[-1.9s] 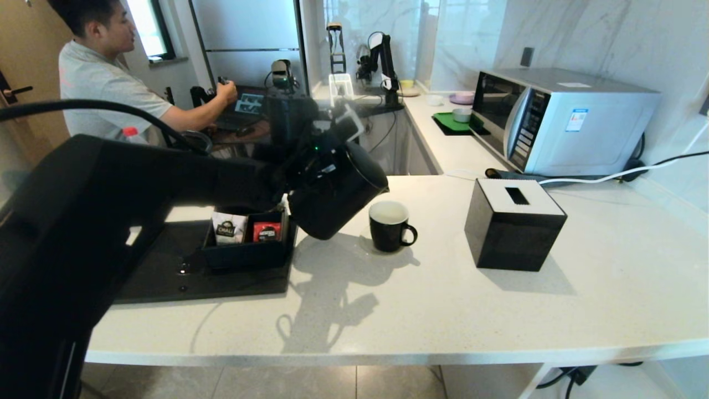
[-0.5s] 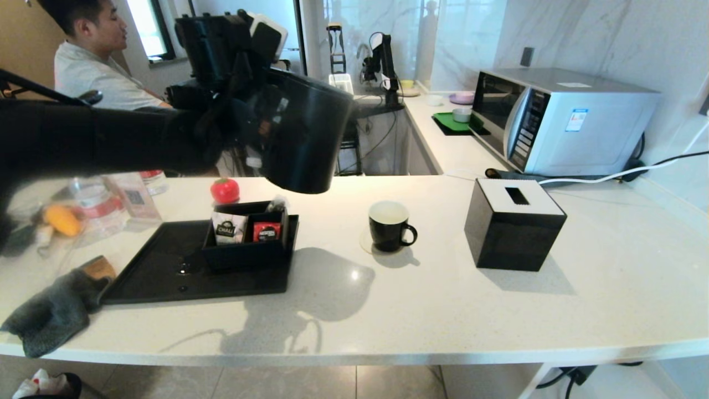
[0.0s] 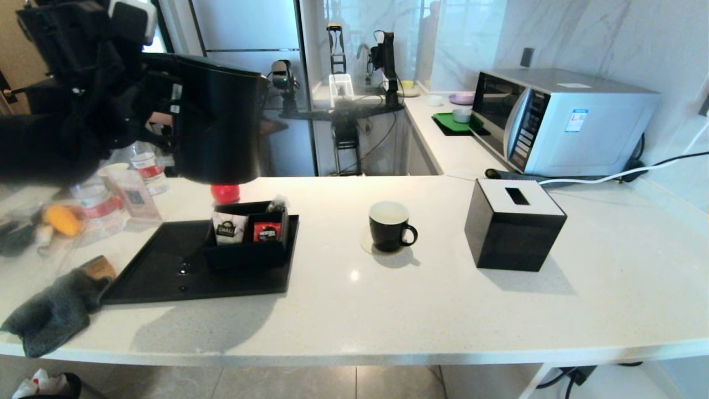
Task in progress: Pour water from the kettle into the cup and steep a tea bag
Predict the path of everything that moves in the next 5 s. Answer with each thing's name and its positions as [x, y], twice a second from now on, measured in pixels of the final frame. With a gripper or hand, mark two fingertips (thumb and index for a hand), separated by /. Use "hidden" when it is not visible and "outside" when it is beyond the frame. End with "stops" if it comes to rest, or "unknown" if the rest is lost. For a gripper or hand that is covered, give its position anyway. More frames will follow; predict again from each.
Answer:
black kettle: [206, 119] [142, 138] [102, 153] [93, 175] [117, 196] [136, 201] [155, 207] [167, 211] stops
hand on the right: outside [225, 73]/[234, 72] [226, 82]/[235, 83] [230, 89]/[239, 96] [232, 91]/[239, 99] [233, 93]/[240, 101] [234, 95]/[241, 104] [235, 96]/[241, 105] [235, 93]/[241, 102] [233, 82]/[239, 85] [237, 75]/[243, 74]
robot's left gripper: [138, 68]/[158, 73] [55, 96]/[77, 97] outside/[22, 116] outside/[17, 139] [39, 172]/[58, 170] [79, 182]/[96, 180] [99, 185]/[114, 183] [108, 193]/[122, 190] [109, 196]/[123, 194] [108, 201]/[122, 198] [106, 203]/[120, 200]

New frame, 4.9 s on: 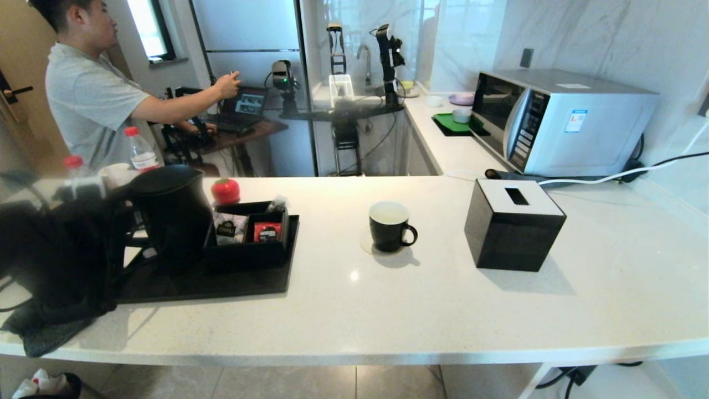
hand on the right: [233, 74]/[238, 73] [248, 77]/[255, 75] [256, 81]/[263, 85] [262, 84]/[268, 91] [259, 82]/[267, 89] [256, 80]/[267, 88] [255, 80]/[266, 88] [255, 81]/[266, 89] [258, 83]/[266, 91] stops
robot's left gripper: [106, 202]/[121, 200] [105, 204]/[119, 201] [98, 206]/[123, 200] [88, 209]/[133, 198] [84, 219]/[137, 207] [75, 233]/[133, 216] [58, 248]/[118, 226] [72, 259]/[75, 257] [55, 283]/[57, 283] [90, 289]/[93, 288] [125, 216]/[126, 216]

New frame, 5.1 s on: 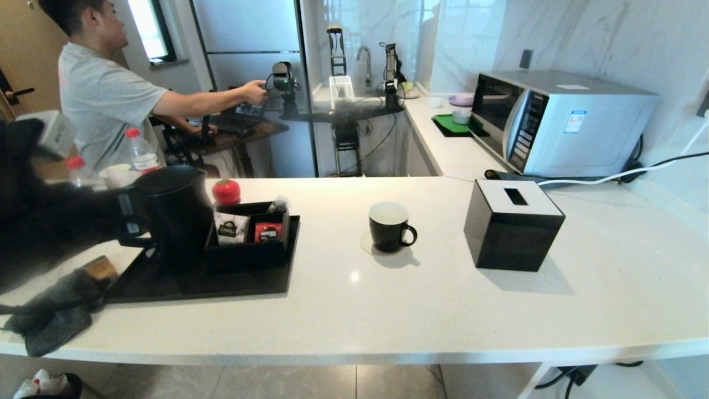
hand on the right: [263, 82]/[267, 91] [258, 86]/[266, 91] [246, 80]/[257, 85] [234, 78]/[244, 82] [229, 76]/[240, 80] [228, 75]/[240, 79] [228, 74]/[241, 78] [229, 74]/[241, 78] [229, 73]/[241, 78] [238, 80]/[248, 87] [237, 98]/[250, 95]
robot's left gripper: [143, 199]/[145, 199] [213, 171]/[215, 171] [242, 198]/[259, 198] [230, 211]/[268, 213] [247, 212]/[288, 216] [260, 198]/[300, 208] [261, 195]/[300, 205] [260, 197]/[298, 209] [262, 198]/[300, 210] [269, 195]/[290, 202] [276, 197]/[277, 198]

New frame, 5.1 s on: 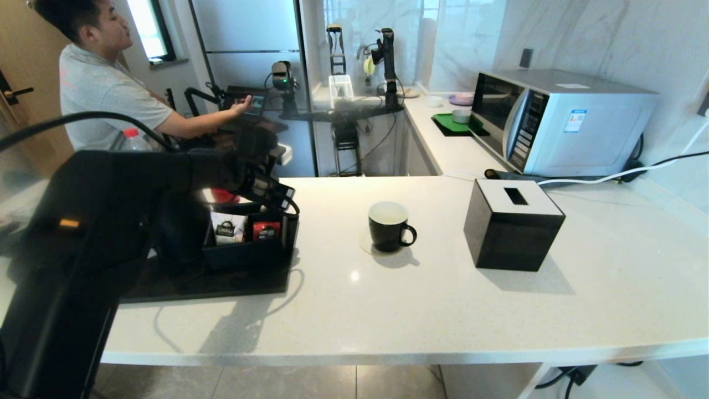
pyramid tea bag: hidden hidden hidden [268, 182] [274, 174] [279, 165] [286, 159] stops
hand on the right: [237, 101]/[250, 96] outside outside outside outside outside outside [254, 75]/[261, 81] stops
robot's left gripper: [276, 197]/[277, 198] [275, 191]/[275, 191] [271, 179]/[272, 179] [266, 161]/[267, 161] [261, 132]/[263, 132] [283, 131]/[284, 131] [298, 124]/[300, 124] [304, 134]/[306, 134] stops
robot's right gripper: outside outside outside outside outside outside outside outside outside outside [702, 271]/[703, 270]

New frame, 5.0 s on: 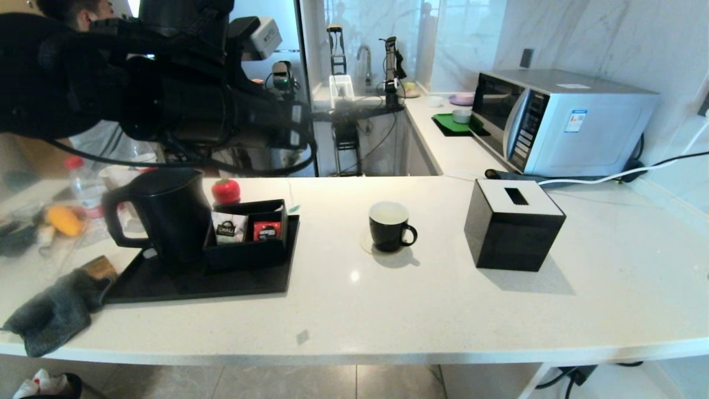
pyramid tea bag: [290, 157] [291, 159] [291, 162] [306, 167] [322, 173] [335, 179] stops
robot's left gripper: [301, 131]/[303, 132] [300, 132]/[302, 132] [302, 136]/[303, 136] [315, 137]/[317, 137] [333, 140]/[335, 140] [347, 143]/[349, 143] stops
robot's right gripper: [702, 271]/[703, 270] [502, 173]/[513, 164] [398, 183]/[421, 161] [342, 216]/[371, 185] [326, 226]/[355, 187] [321, 221]/[351, 184] [317, 221]/[345, 186] [309, 225]/[337, 191] [303, 237]/[331, 202] stops

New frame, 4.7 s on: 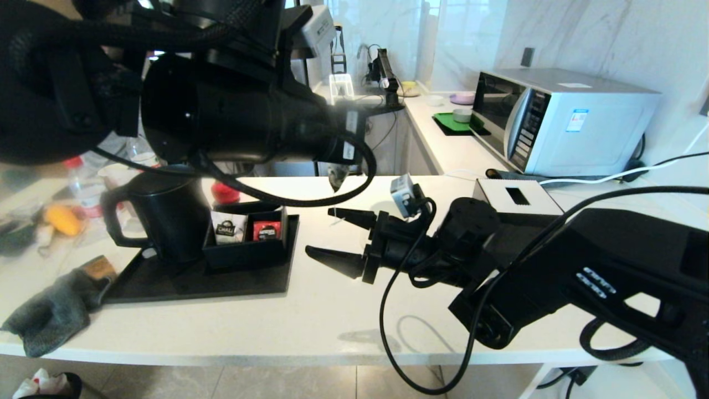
pyramid tea bag: [338, 176] [338, 177] [339, 178] [340, 178] [340, 179] [341, 184] [341, 198] [342, 223] [345, 246] [342, 254] [346, 257]
hand on the right: outside outside outside outside outside outside outside outside [171, 119]/[178, 113] [176, 128]/[184, 122] [177, 132]/[186, 126]
robot's left gripper: [351, 139]/[352, 139] [351, 139]/[353, 139] [353, 140]/[354, 140] [353, 140]/[354, 140] [353, 140]/[354, 140] [355, 144]/[357, 144] [359, 161]/[361, 161] [360, 187]/[362, 187] [358, 212]/[360, 212] [358, 218]/[360, 218] [354, 220]/[355, 220]
robot's right gripper: [302, 242]/[330, 207] [302, 242]/[330, 207] [302, 242]/[330, 207] [309, 231]/[324, 211] [317, 221]/[317, 221] [319, 219]/[320, 219] [340, 199]/[341, 199] [358, 185]/[358, 184] [364, 179]/[364, 178] [364, 177]/[365, 176] [364, 173]/[364, 172]

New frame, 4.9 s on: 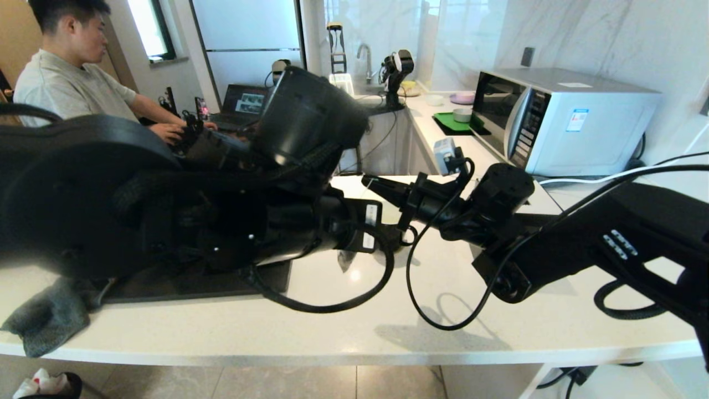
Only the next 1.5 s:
hand on the left: [206, 125]/[216, 126] [202, 117]/[213, 117] [199, 109]/[210, 108] [196, 103]/[207, 101]
robot's left gripper: [354, 219]/[356, 219] [352, 220]/[353, 220] [342, 219]/[359, 221] [317, 224]/[365, 229]

